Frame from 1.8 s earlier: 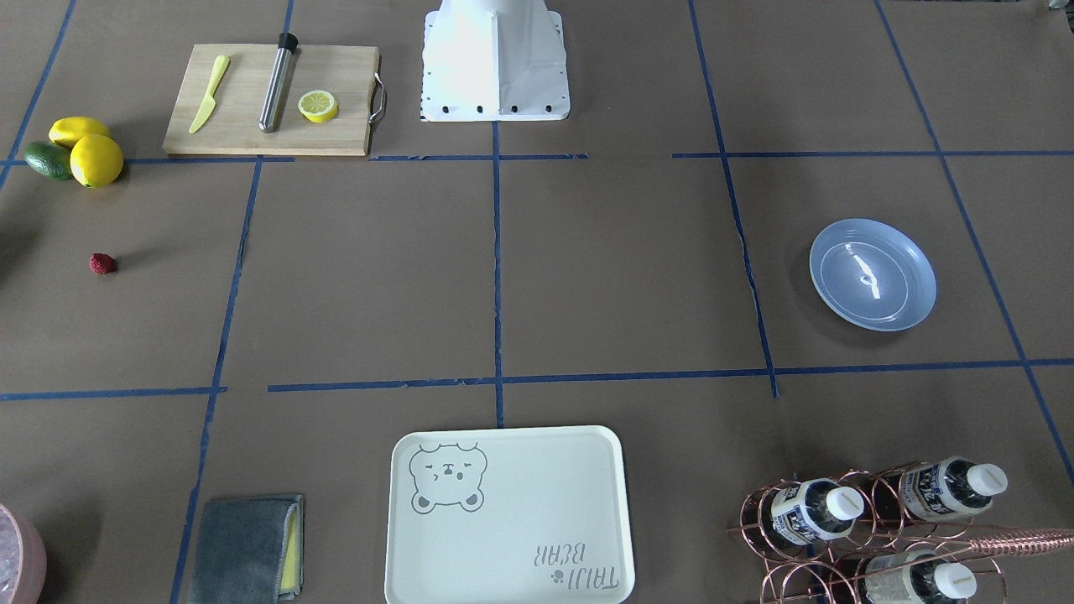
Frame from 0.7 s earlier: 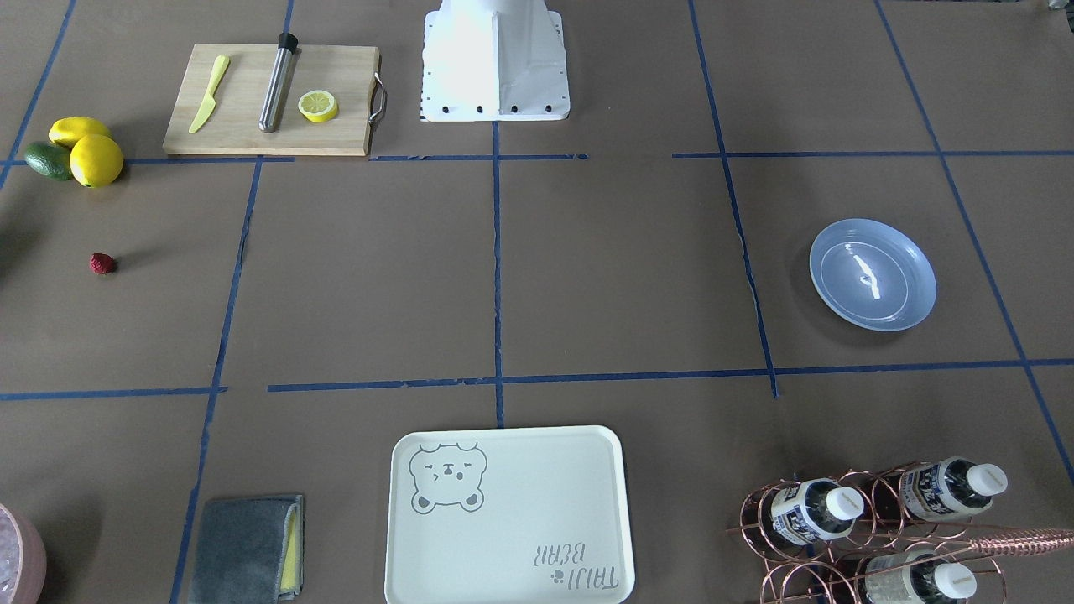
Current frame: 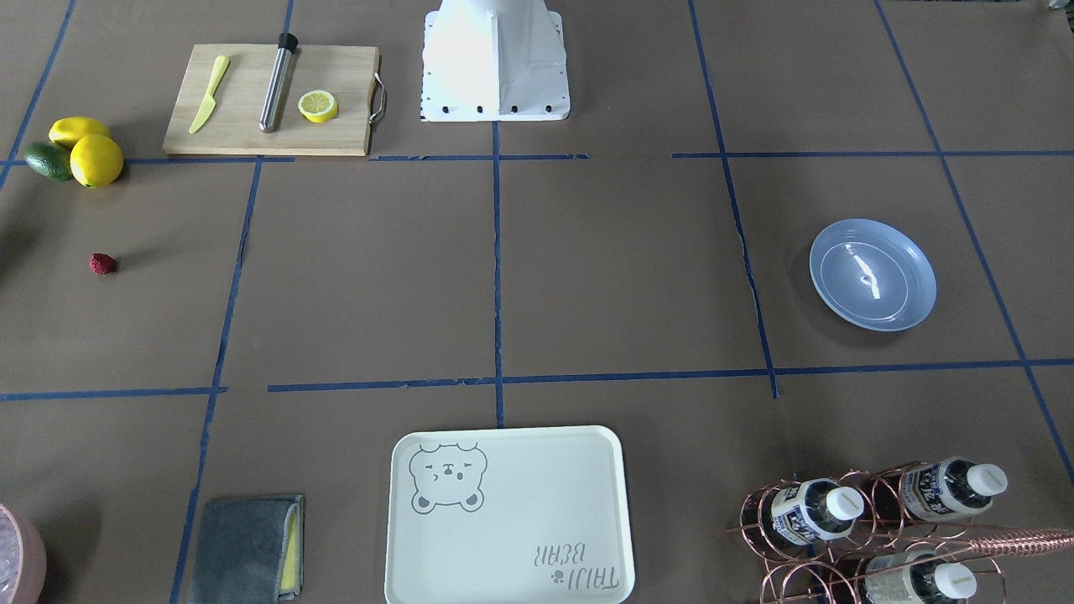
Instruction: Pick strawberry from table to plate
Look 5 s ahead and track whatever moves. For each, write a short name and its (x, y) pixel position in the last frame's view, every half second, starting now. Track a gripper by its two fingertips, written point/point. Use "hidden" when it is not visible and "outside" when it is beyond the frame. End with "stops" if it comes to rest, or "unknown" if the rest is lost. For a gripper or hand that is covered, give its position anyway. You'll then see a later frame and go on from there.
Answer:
blue plate: (873, 273) (873, 273) (873, 273) (869, 273) (850, 270) (831, 266) (713, 259) (535, 249) (513, 249) (503, 250) (497, 250)
robot's left gripper: outside (1064, 297)/(998, 271) (973, 286)/(944, 278) (948, 286)/(921, 278) (930, 286)/(905, 279) (904, 282)/(899, 280) (800, 281)/(797, 280) (596, 268)/(593, 267) (564, 266)/(561, 265) (572, 268)/(549, 259) (718, 299)/(664, 273)

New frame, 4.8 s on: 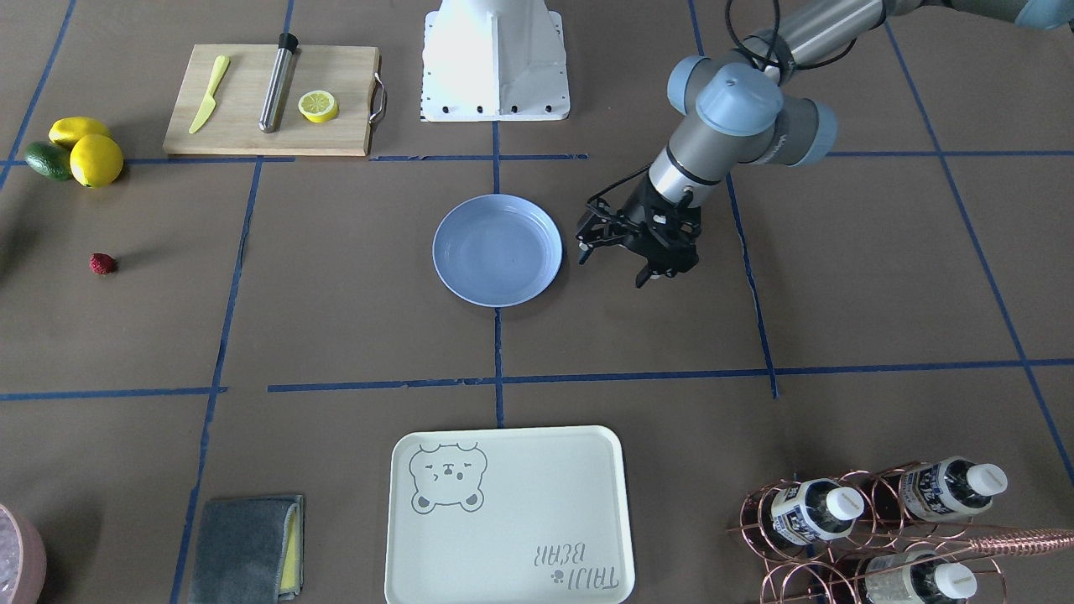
red strawberry: (102, 263) (102, 263) (102, 263) (102, 263) (102, 263) (106, 264) (123, 268) (140, 272) (169, 274) (342, 263) (467, 257)
robot's left gripper: (636, 282)/(589, 262) (907, 315)/(843, 287) outside/(1046, 254) outside stops
robot's right gripper: outside outside (65, 288)/outside (112, 259)/(38, 280) (122, 260)/(55, 277) (125, 270)/(64, 285) (122, 266)/(73, 278) (114, 267)/(93, 272) (186, 282)/(164, 289) (361, 282)/(339, 287) (497, 263)/(478, 266)

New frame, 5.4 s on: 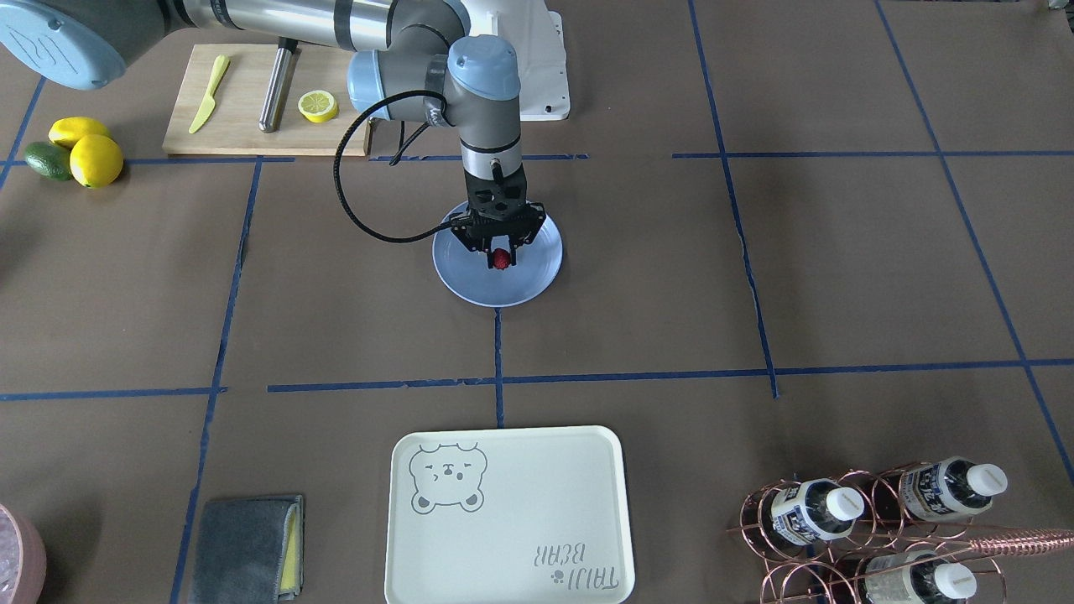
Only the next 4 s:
robot's right gripper: (511, 264)/(492, 266) (512, 260)/(486, 264) (482, 285)/(421, 295) (279, 331)/(206, 353) outside outside outside stops

